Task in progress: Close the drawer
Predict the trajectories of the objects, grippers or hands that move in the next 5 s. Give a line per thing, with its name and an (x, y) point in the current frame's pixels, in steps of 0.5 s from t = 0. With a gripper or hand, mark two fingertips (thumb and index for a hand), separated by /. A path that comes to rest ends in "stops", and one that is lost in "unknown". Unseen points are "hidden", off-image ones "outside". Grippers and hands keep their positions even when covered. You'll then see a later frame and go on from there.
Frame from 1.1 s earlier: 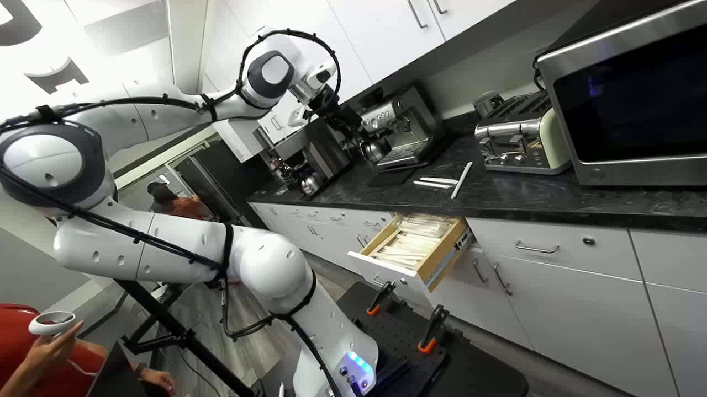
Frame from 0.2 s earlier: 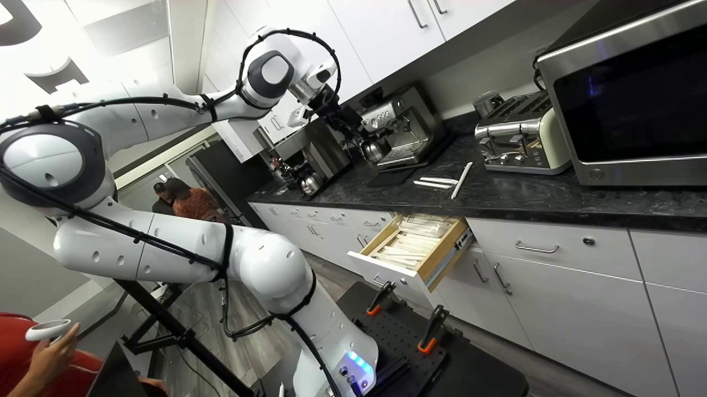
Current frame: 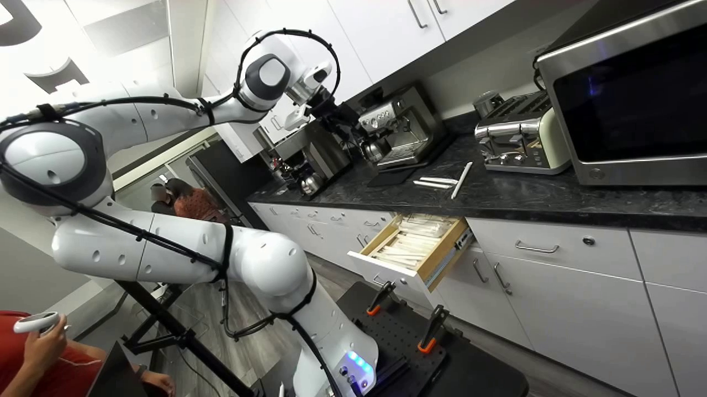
white VR controller: (39, 329) (54, 338) (49, 357) (35, 372) (66, 328) (73, 326) (80, 319) (59, 341) (68, 348) (63, 355) (74, 362)
hand on the left: (35, 331)/(64, 316) (51, 343)/(80, 329) (45, 364)/(78, 347) (31, 382)/(64, 367) (62, 332)/(94, 317) (69, 329)/(96, 314) (72, 325)/(106, 309) (52, 348)/(83, 331) (60, 356)/(93, 339) (57, 362)/(89, 345) (69, 369)/(99, 353)
gripper: (364, 133)/(349, 139) (340, 148)/(321, 157) (356, 140)/(337, 150) (371, 166)/(350, 177) (368, 167)/(347, 179) (346, 180)/(326, 195) (347, 194)/(328, 209) (339, 218)/(322, 235) (337, 227)/(321, 245) (324, 240)/(315, 259) (323, 244)/(315, 262)

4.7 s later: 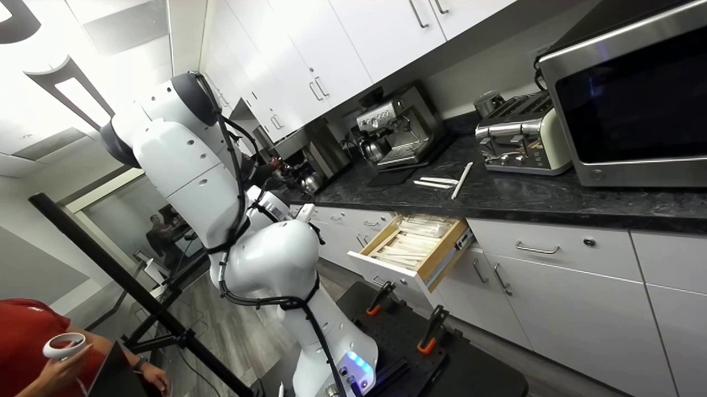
white wooden cutlery drawer: (410, 251) (410, 251) (410, 251) (410, 251) (410, 251) (411, 251) (416, 247) (424, 241) (429, 237) (434, 233) (444, 225)
white VR controller: (65, 352) (79, 367) (81, 377) (83, 386) (84, 394) hidden (103, 389) (115, 385) (115, 383) (124, 382) (133, 382)
hand on the left: (59, 358)/(91, 345) (74, 374)/(103, 358) outside outside outside outside outside outside outside outside outside
gripper: (323, 244)/(315, 263) (324, 246)/(318, 263) (333, 257)/(333, 263) (342, 271)/(342, 271) (345, 270)/(345, 270) (358, 266)/(358, 266) (367, 256)/(367, 256) (377, 241)/(377, 242) (380, 238)/(380, 238) (386, 233)/(386, 233) (401, 218)/(401, 218)

